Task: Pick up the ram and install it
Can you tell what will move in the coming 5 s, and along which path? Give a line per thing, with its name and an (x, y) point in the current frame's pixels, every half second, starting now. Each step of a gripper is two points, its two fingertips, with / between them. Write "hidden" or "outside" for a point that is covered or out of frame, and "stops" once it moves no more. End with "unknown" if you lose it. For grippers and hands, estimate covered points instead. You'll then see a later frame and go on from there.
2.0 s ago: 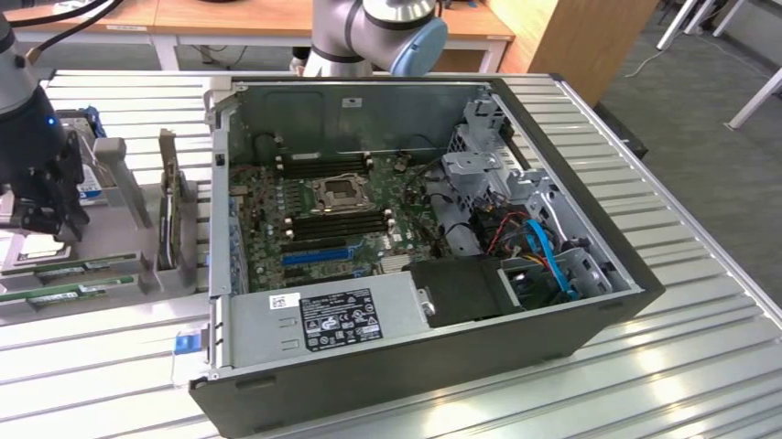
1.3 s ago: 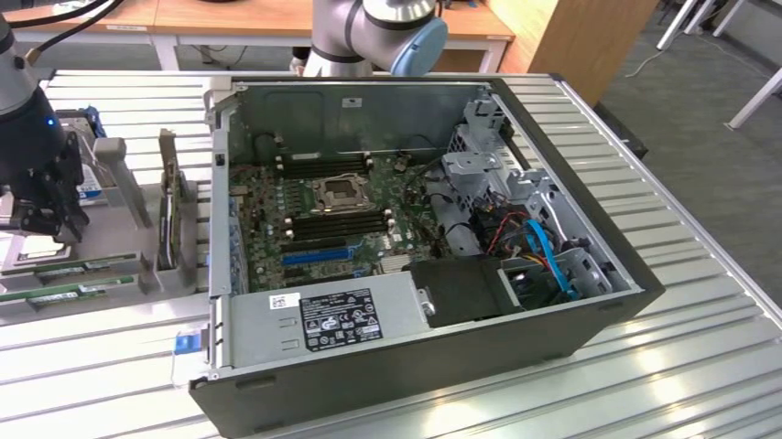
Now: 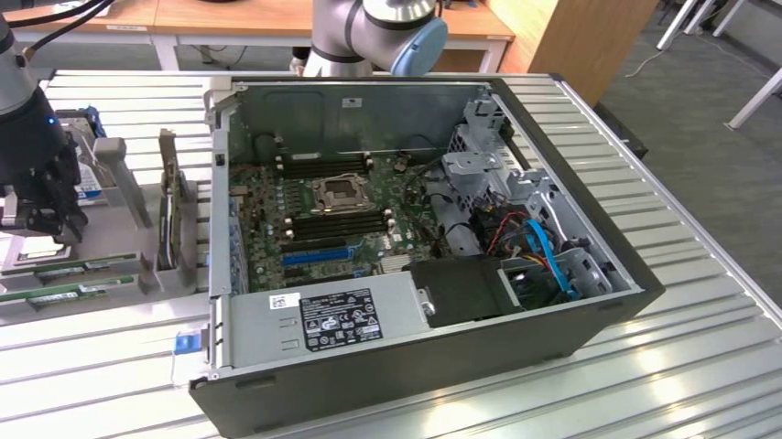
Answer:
black robot gripper: (70, 249)/(78, 238) (68, 251)/(76, 240) (66, 252)/(74, 241) (65, 254)/(72, 243) (64, 255)/(71, 244) (64, 256)/(71, 245) (64, 256)/(71, 245) (63, 258)/(70, 247) stops

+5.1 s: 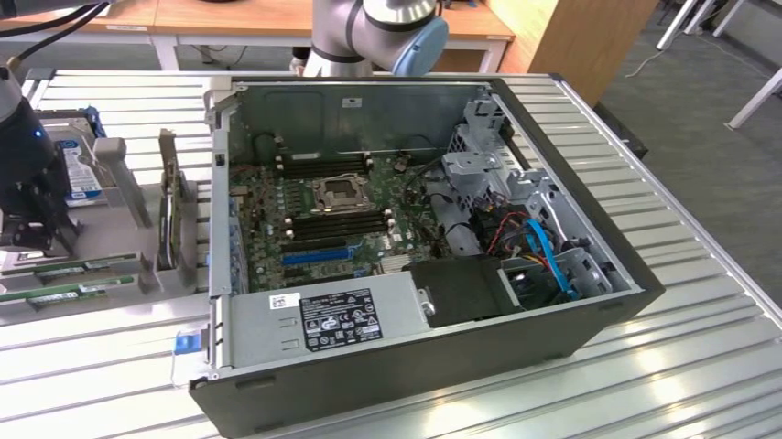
black robot gripper: (61, 262)/(68, 251) (63, 264)/(71, 254) (65, 266)/(72, 255) (67, 268)/(73, 257) (69, 270)/(75, 259) (71, 272)/(77, 261) (73, 273)/(79, 262) (74, 274)/(80, 263) (76, 276)/(82, 265) (73, 278)/(79, 267) (71, 280)/(77, 269)

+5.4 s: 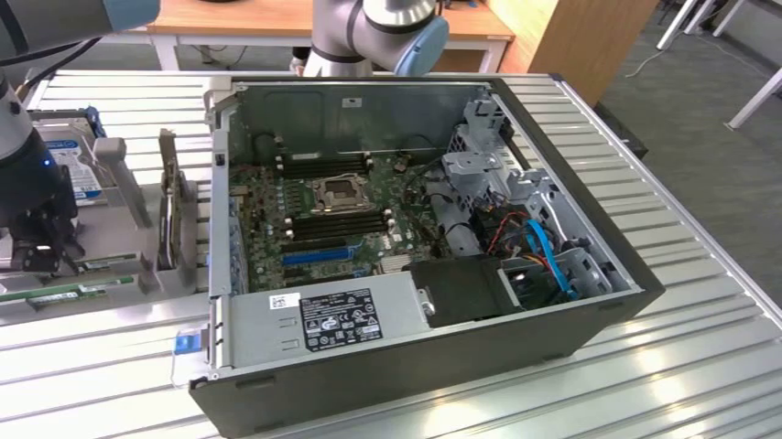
black robot gripper: (68, 282)/(75, 271) (67, 284)/(73, 273) (68, 285)/(74, 274) (68, 287)/(75, 276) (70, 288)/(76, 278) (72, 290)/(78, 279) (73, 291)/(79, 280) (74, 292)/(80, 281) stops

